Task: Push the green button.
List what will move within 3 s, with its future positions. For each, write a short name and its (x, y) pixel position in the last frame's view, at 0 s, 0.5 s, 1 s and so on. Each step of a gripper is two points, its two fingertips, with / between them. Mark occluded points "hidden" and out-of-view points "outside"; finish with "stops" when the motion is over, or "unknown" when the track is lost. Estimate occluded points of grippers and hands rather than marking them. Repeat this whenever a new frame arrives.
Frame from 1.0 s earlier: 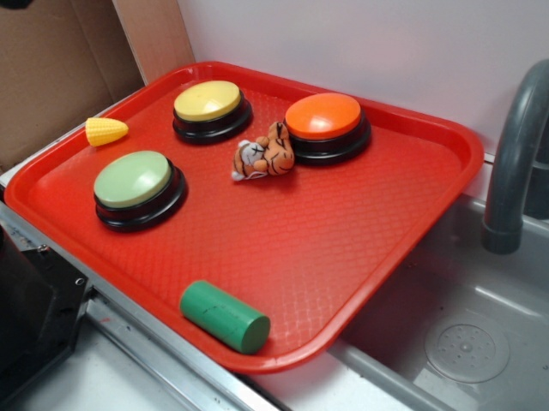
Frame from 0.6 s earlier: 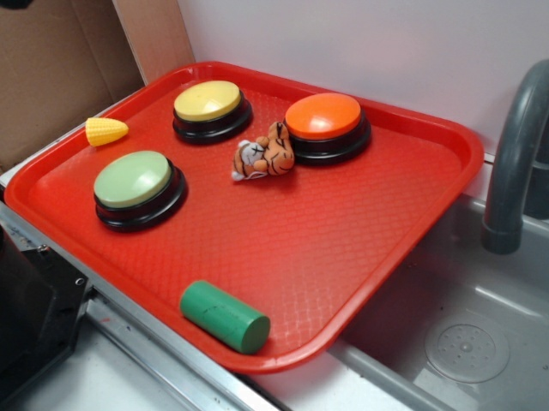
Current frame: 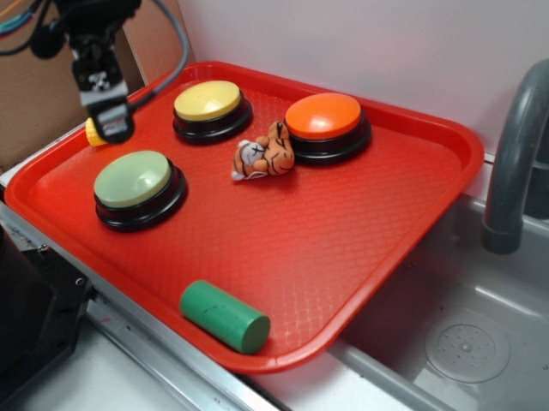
robot's right gripper: (109, 94)/(124, 130) (137, 157)/(152, 190) (135, 148)/(149, 183) (88, 81)/(106, 119) (76, 78)/(100, 108) (63, 59)/(89, 89) (56, 41)/(83, 70)

